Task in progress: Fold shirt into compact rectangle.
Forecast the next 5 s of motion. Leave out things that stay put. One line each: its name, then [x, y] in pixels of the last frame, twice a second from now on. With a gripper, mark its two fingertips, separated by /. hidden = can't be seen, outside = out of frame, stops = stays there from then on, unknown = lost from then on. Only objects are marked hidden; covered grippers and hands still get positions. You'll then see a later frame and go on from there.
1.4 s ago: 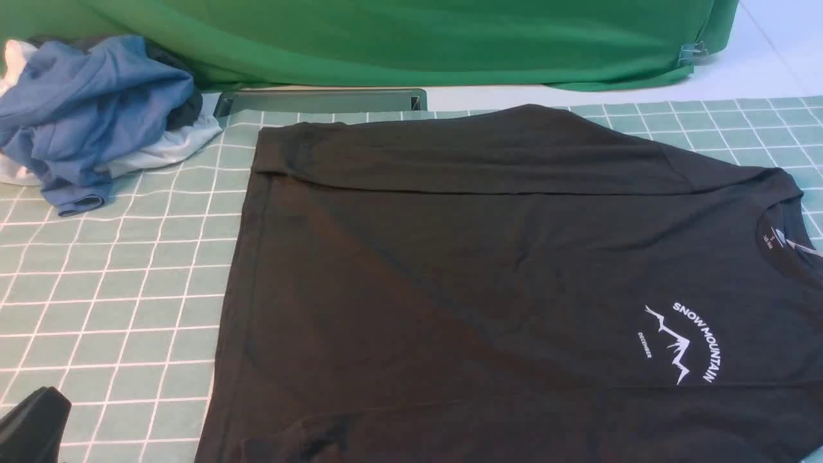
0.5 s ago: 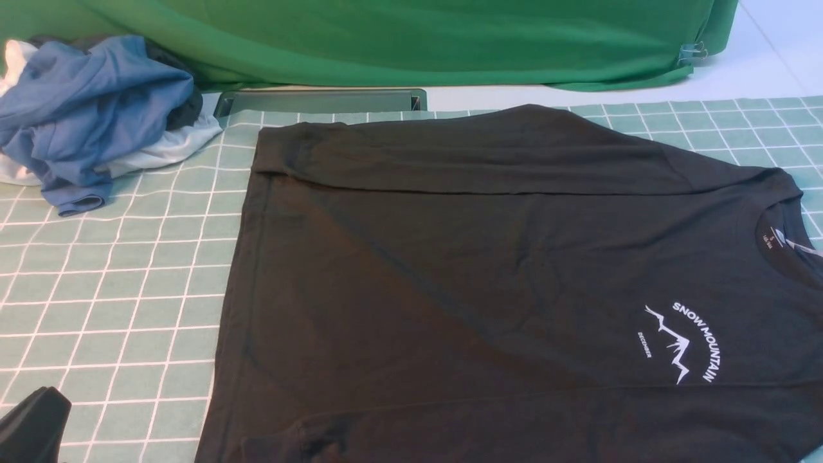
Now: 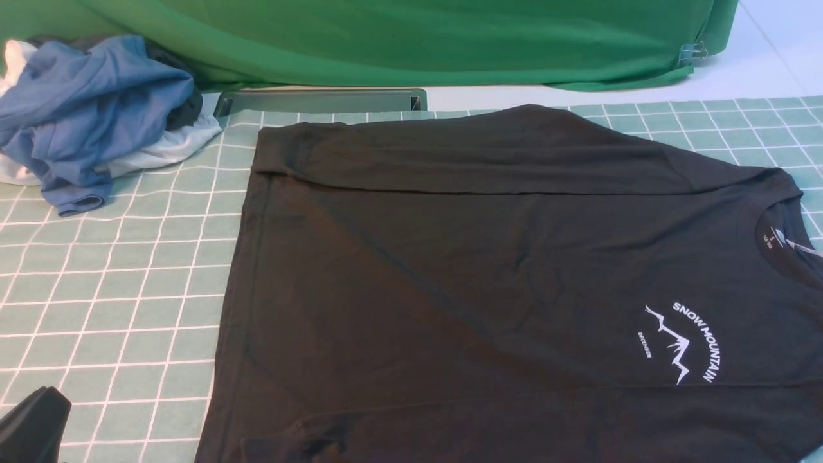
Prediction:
left gripper: [46, 388]/[67, 403] [53, 387]/[74, 400] [59, 385]/[81, 398] [64, 383]/[86, 396] outside [152, 301]/[159, 314] [253, 420]/[240, 431] outside outside [280, 458]/[271, 462] [280, 358]/[271, 362]

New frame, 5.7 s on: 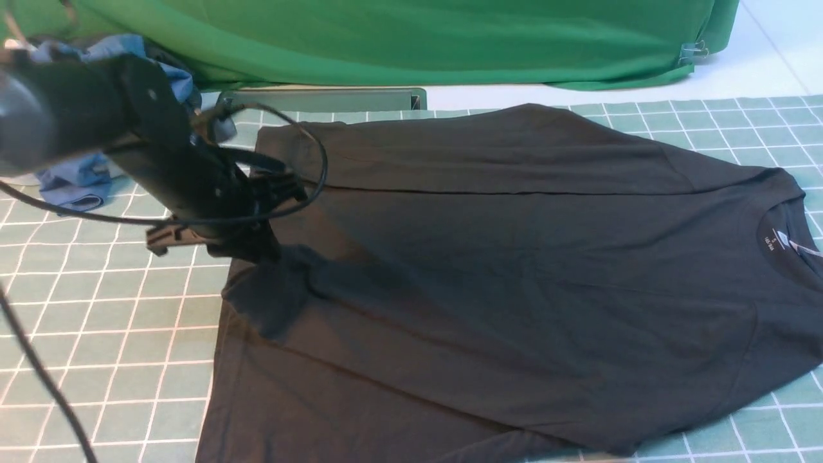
left gripper: [276, 258]/[267, 262] [277, 198]/[236, 207] [310, 172]/[269, 194] [322, 161]/[297, 183] [310, 146]/[302, 154] [300, 111]/[291, 116] [266, 277]/[256, 282] [276, 288]/[224, 302] [267, 386]/[192, 397] outside outside

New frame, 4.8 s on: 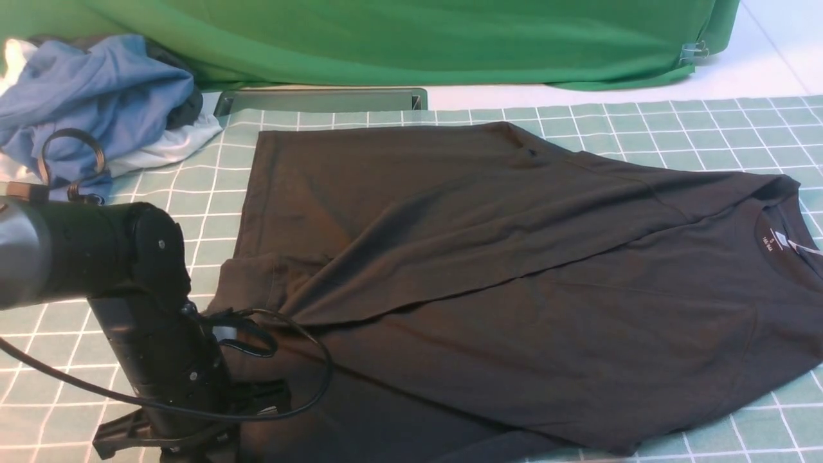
black long-sleeve shirt: [498, 297] [498, 297] [498, 297] [498, 297] [499, 296] [508, 324] [527, 301] [512, 269] [508, 258] [509, 253] [511, 248]
left gripper: outside [224, 457]/[213, 460] [221, 455]/[211, 459] [222, 453]/[212, 457] [221, 432]/[212, 437] [208, 447]/[198, 451] [263, 329]/[255, 335] [271, 220]/[263, 226] [270, 187]/[263, 193] [272, 170]/[265, 176] [277, 162]/[269, 168]
right gripper: outside [653, 450]/[682, 462] outside outside outside outside [633, 332]/[642, 337] [593, 240]/[602, 245] [573, 205]/[581, 211] [560, 191]/[568, 196] [551, 181]/[559, 186]

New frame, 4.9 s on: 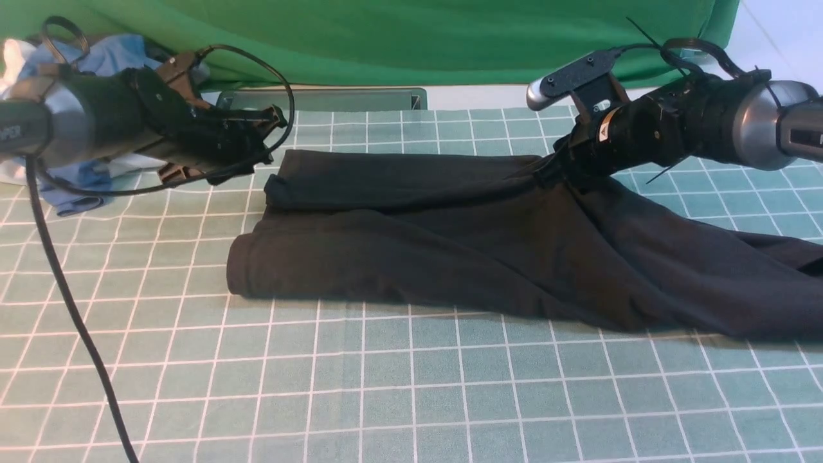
black long-sleeve shirt: [511, 248] [511, 248] [511, 248] [511, 247] [511, 246] [511, 246] [511, 246] [511, 246] [511, 246] [503, 257] [495, 269]
left gripper: [274, 157]/[266, 163] [287, 181]/[278, 188] [296, 186]/[286, 194] [271, 145]/[263, 153] [231, 156]/[222, 164] [252, 242]/[242, 251] [251, 230]/[217, 247] [264, 247]/[220, 266] [282, 278]/[234, 297] [259, 305]/[226, 319] [236, 332]/[219, 340]
right gripper: [550, 179]/[558, 184] [552, 191]/[562, 197] [558, 206]/[571, 212] [581, 222]/[591, 229] [574, 188]/[583, 193] [648, 112]/[691, 118] [722, 154]/[764, 161] [733, 164]/[772, 169] [730, 158]/[768, 161] [750, 177]/[787, 182] [770, 196]/[806, 204]

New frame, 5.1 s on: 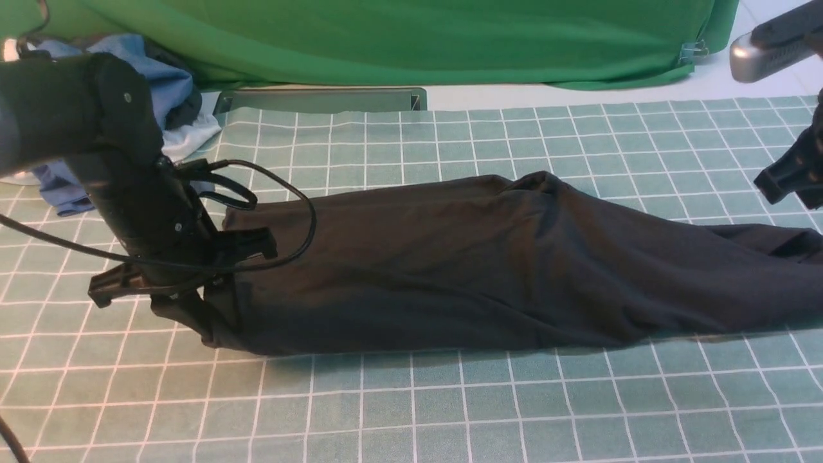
black long-sleeve shirt: [494, 271] [490, 276] [489, 277] [491, 280] [496, 293] [499, 325] [500, 338] [498, 345] [522, 340] [530, 334] [486, 336]
left gripper: [231, 337]/[217, 345] [224, 346]/[209, 353] [222, 347]/[207, 355] [221, 347]/[206, 355] [229, 358]/[214, 365] [235, 396]/[219, 403] [238, 412]/[222, 419] [239, 369]/[194, 385] [230, 250]/[159, 273] [213, 230]/[198, 240] [215, 228]/[201, 238]
right gripper: [774, 199]/[810, 208] [768, 248]/[814, 257] [773, 284]/[803, 310] [791, 299]/[804, 317] outside outside outside outside outside [781, 193]/[791, 206] [509, 252]/[521, 261]

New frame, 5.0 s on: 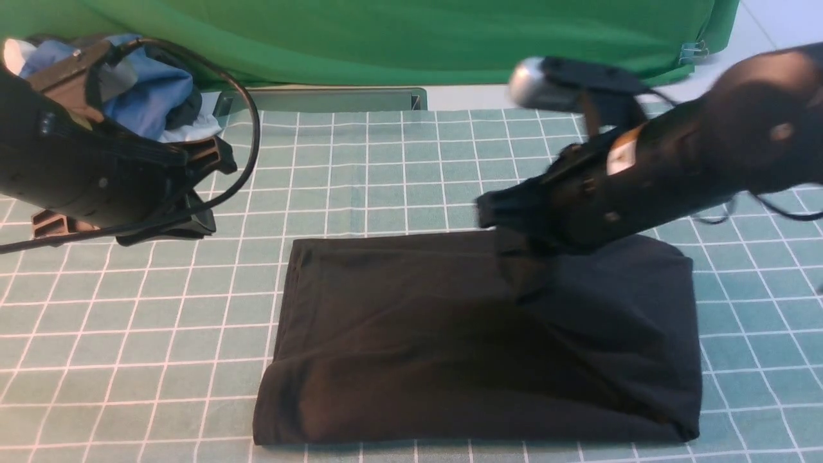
black long-sleeve shirt: [486, 336] [455, 334] [441, 336] stops
left gripper: [215, 228]/[201, 238] [216, 228]/[202, 238] [215, 227]/[201, 237] [210, 176]/[197, 186] [208, 160]/[194, 170] [206, 171]/[192, 180] [193, 170]/[179, 179] [199, 132]/[184, 141] [200, 135]/[186, 144] [194, 168]/[179, 177] [184, 212]/[169, 222]
right gripper: [509, 252]/[521, 261] [374, 264]/[386, 272] [293, 309]/[305, 318] [354, 225]/[379, 246] outside outside outside outside outside outside outside

